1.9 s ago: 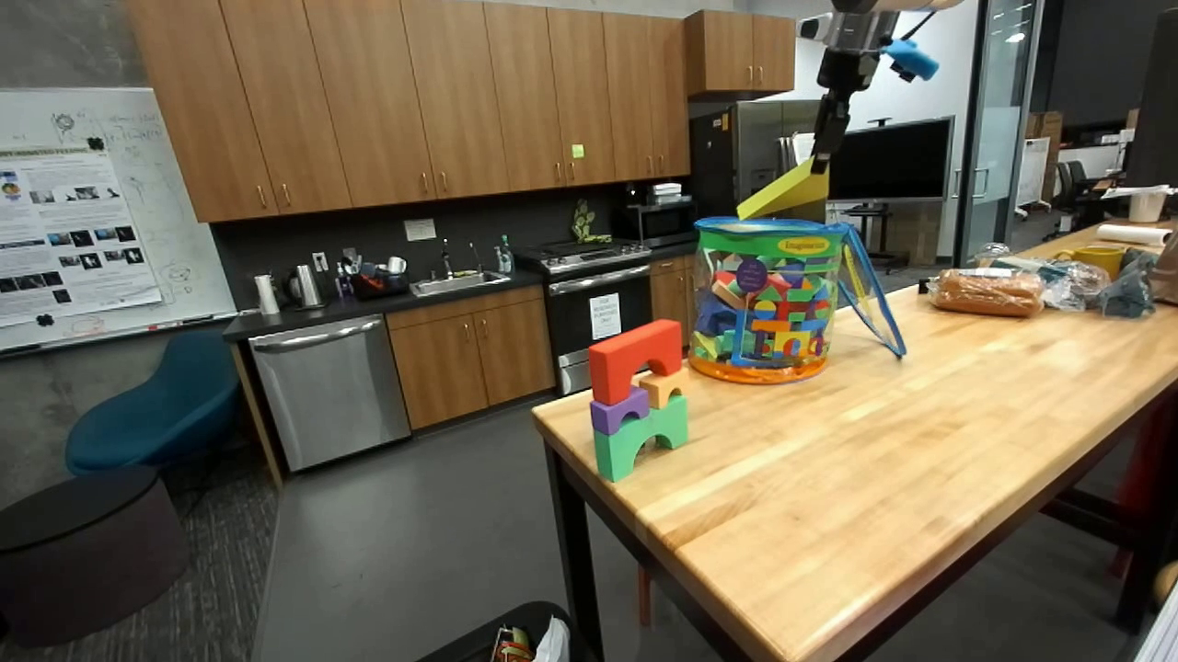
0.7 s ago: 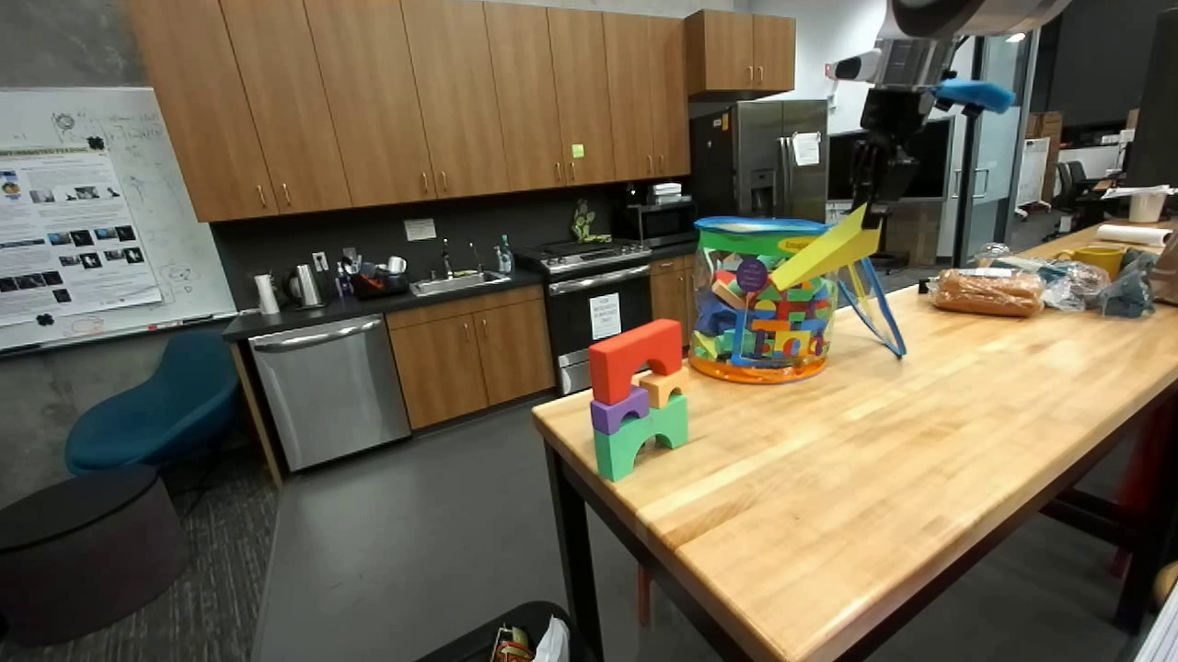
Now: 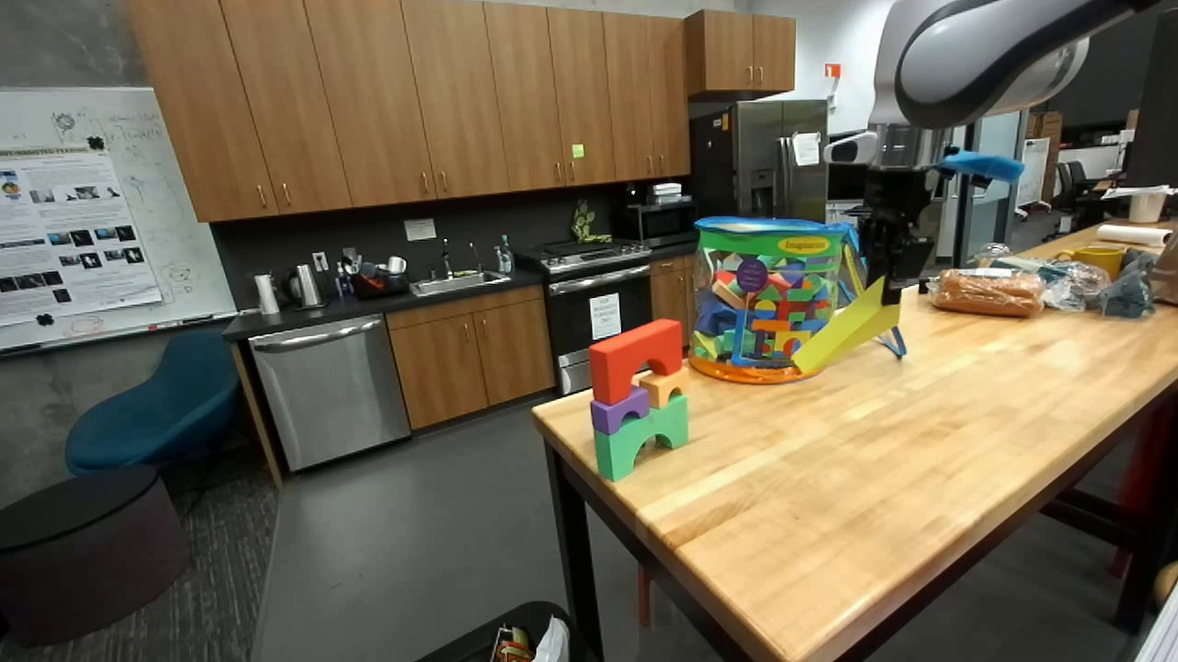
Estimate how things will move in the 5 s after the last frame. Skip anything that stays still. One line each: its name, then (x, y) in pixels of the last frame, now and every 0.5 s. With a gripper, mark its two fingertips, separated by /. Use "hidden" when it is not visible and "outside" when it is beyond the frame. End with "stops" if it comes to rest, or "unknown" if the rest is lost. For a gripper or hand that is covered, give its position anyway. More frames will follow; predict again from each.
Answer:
yellow triangular block: (852, 327) (838, 370) (842, 381) (847, 390) (849, 392) (849, 392) (849, 392) (849, 392) (846, 390) (838, 390) (834, 391)
gripper: (874, 293)/(888, 304) (829, 274)/(847, 297) (834, 256)/(857, 298) (855, 292)/(879, 332) (857, 336)/(870, 357) (855, 365)/(855, 365) (845, 376)/(845, 377) (828, 380)/(828, 380) (822, 385)/(822, 385) (814, 384)/(814, 384) (807, 407)/(807, 408)

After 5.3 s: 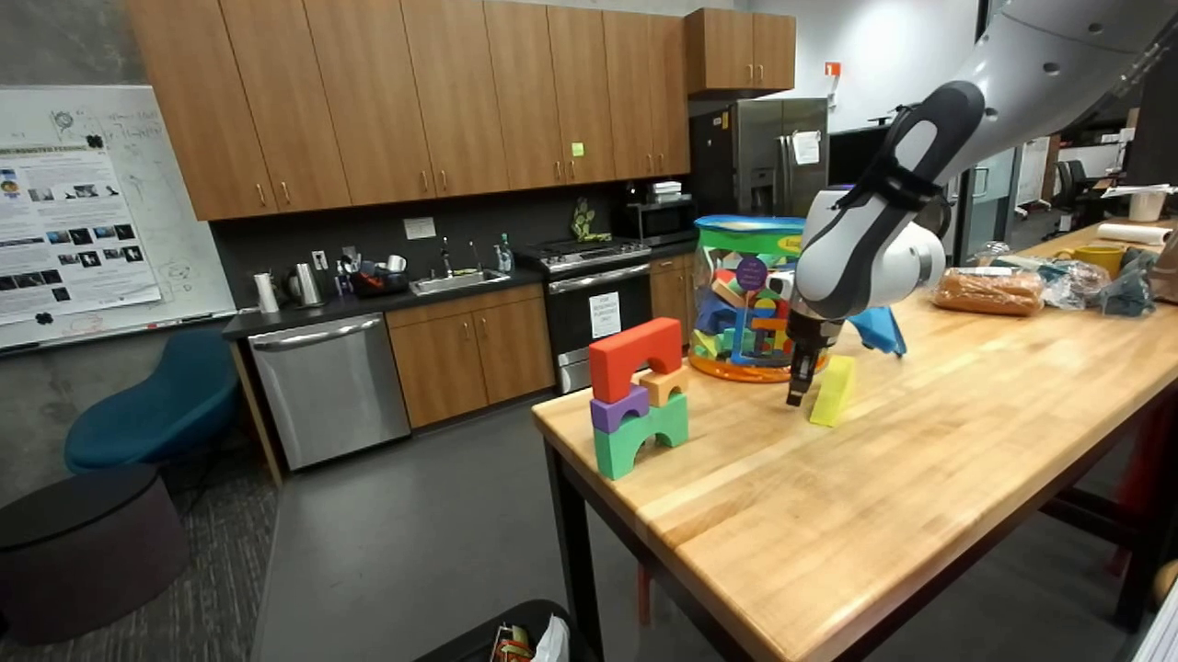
yellow triangular block: (834, 390) (834, 390) (834, 390) (834, 390) (834, 390) (835, 391) (840, 392) (845, 394) (843, 390) (834, 376) (824, 355)
gripper: (793, 406)/(793, 407) (792, 348)/(787, 362) (852, 322)/(824, 345) (874, 342)/(826, 359) (870, 344)/(814, 351) (877, 357)/(821, 364) (869, 365)/(820, 370) (856, 374)/(831, 377) (854, 381)/(828, 384) (844, 357)/(816, 359) (840, 338)/(811, 339)

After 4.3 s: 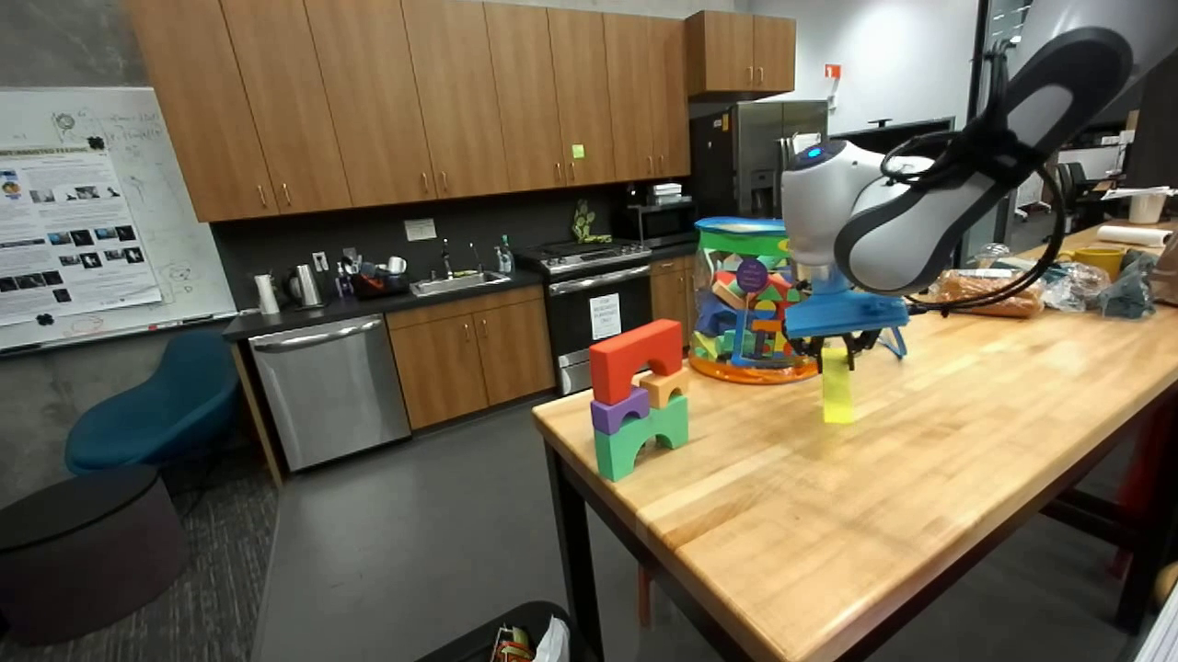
yellow triangular block: (837, 383) (828, 362) (818, 340) (807, 316) (785, 308) (764, 301) (735, 294) (704, 288) (671, 287) (651, 292) (635, 299)
gripper: (847, 367)/(821, 369) (841, 343)/(812, 345) (833, 324)/(803, 325) (825, 298)/(795, 299) (817, 292)/(786, 291) (797, 285)/(765, 284) (761, 279)/(731, 276) (730, 274)/(701, 270) (701, 274)/(674, 271) (672, 272)/(647, 269) (660, 285)/(637, 283)

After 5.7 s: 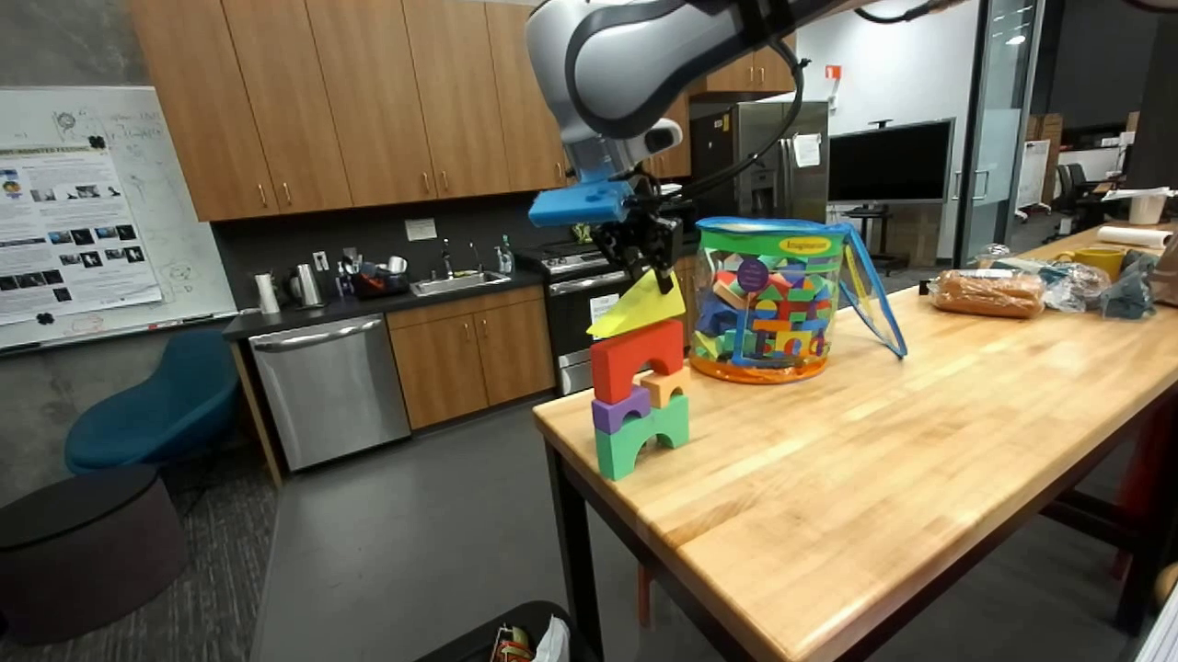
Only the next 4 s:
gripper: (667, 290)/(645, 289) (670, 298)/(647, 298) (669, 299)/(646, 299) (673, 298)/(636, 298) (675, 293)/(623, 293) (666, 276)/(608, 278) (666, 250)/(593, 262) (687, 240)/(618, 263) (752, 239)/(711, 269)

